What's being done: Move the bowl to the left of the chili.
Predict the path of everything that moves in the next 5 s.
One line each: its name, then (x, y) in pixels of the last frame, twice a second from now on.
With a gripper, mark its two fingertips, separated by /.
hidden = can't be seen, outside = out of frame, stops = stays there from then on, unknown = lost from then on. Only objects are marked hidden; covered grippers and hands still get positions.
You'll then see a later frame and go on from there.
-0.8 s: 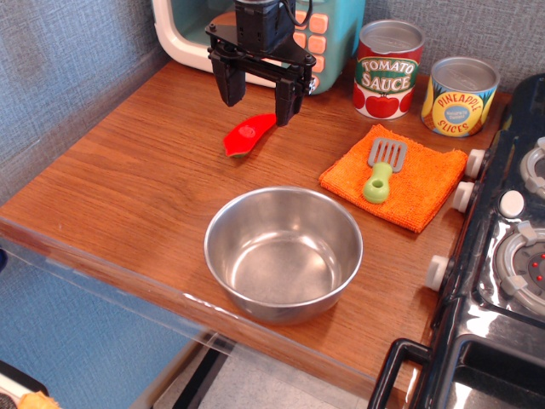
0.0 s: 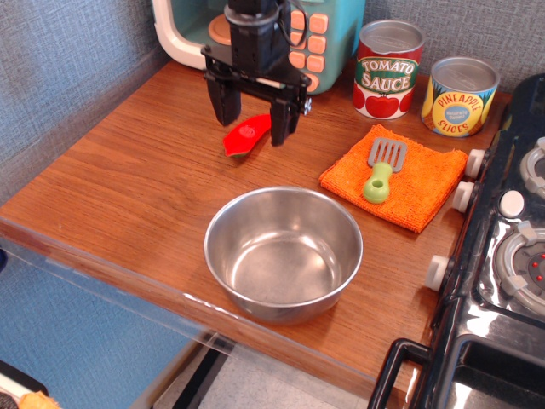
steel bowl: (284, 255) (284, 255) (284, 255) (294, 241) (312, 217) (329, 194) (281, 151) (217, 104) (178, 85) (178, 96) (179, 97)
black robot gripper: (227, 124)/(278, 145) (219, 151)/(273, 175) (211, 203)/(264, 229) (218, 213)/(261, 237) (235, 196)/(264, 212) (252, 180)/(267, 188) (210, 146)/(222, 150) (154, 107)/(166, 108) (121, 93)/(133, 92) (117, 99)/(140, 98) (110, 93)/(151, 94)

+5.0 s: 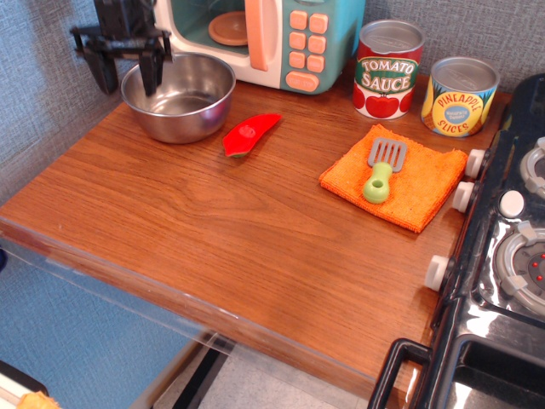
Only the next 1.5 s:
black robot gripper: (110, 93)/(151, 94) (133, 102)/(179, 110) (156, 111)/(208, 127) (175, 118)/(231, 140)

